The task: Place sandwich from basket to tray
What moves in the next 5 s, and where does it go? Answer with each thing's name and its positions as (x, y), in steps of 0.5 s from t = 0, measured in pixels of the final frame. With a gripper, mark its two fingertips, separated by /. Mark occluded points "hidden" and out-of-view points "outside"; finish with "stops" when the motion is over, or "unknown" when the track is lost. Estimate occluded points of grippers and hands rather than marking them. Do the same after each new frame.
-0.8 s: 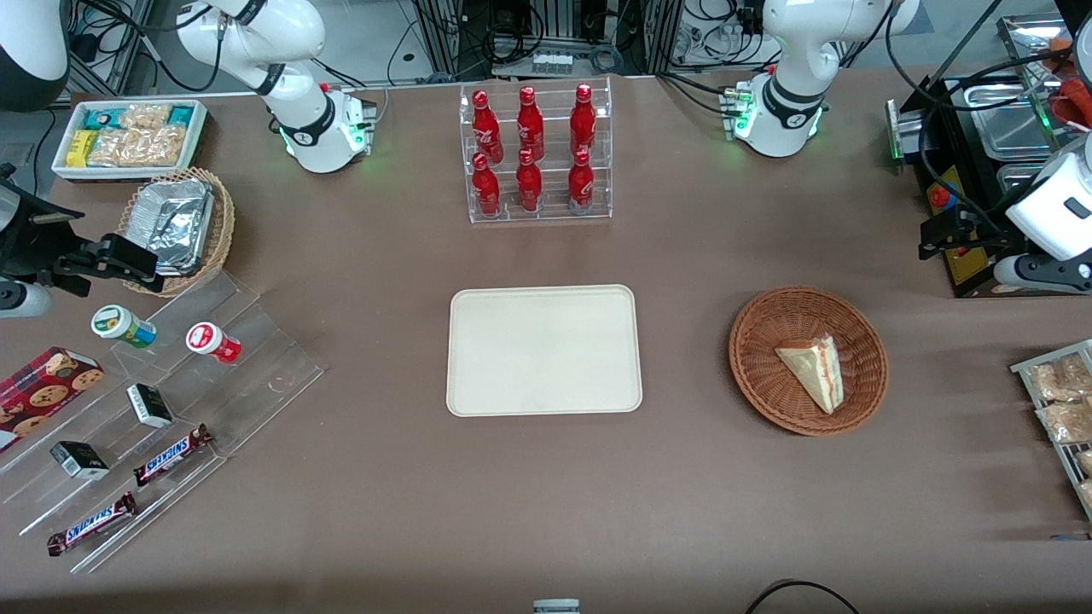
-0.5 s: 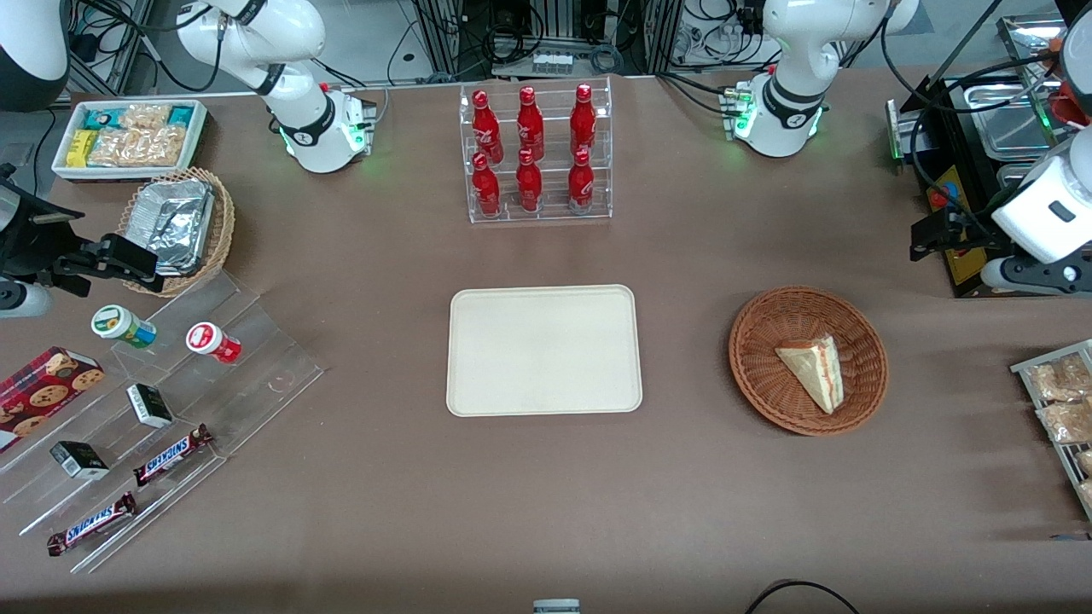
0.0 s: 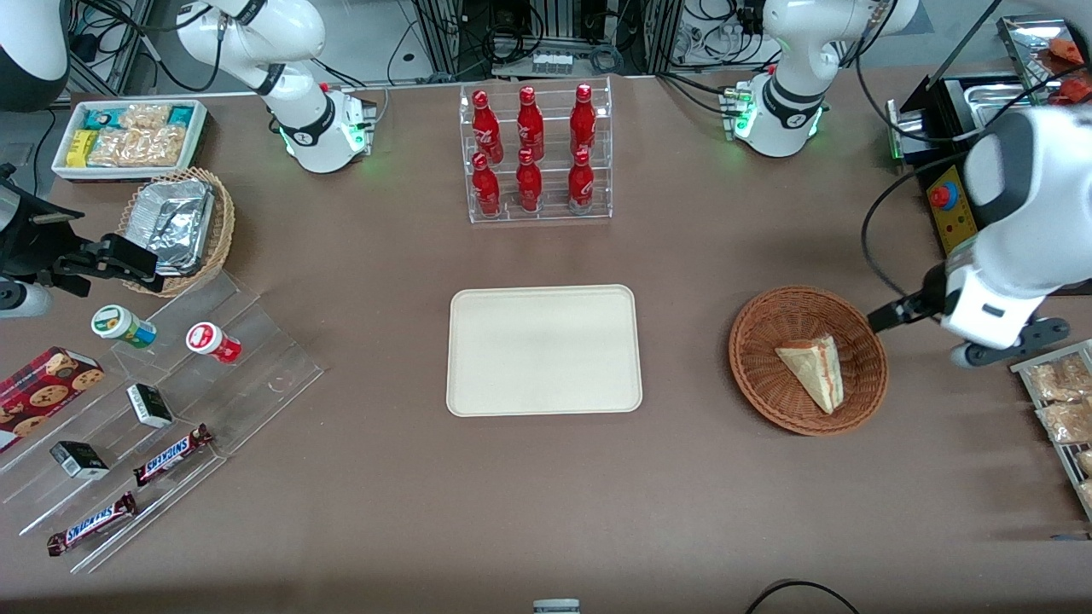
triangular sandwich: (814, 370) (814, 370) (814, 370) (814, 370) (810, 361) (757, 353) (674, 352) (592, 353) (551, 354) stops
gripper: (876, 324)/(931, 306) (836, 353)/(870, 324) (817, 366)/(847, 338) (807, 367)/(832, 344) (806, 355)/(815, 347) (762, 328)/(770, 325) (636, 315)/(644, 314) (566, 321)/(573, 321) (548, 324)/(555, 324) (538, 330)/(557, 328) (563, 325)/(613, 314)

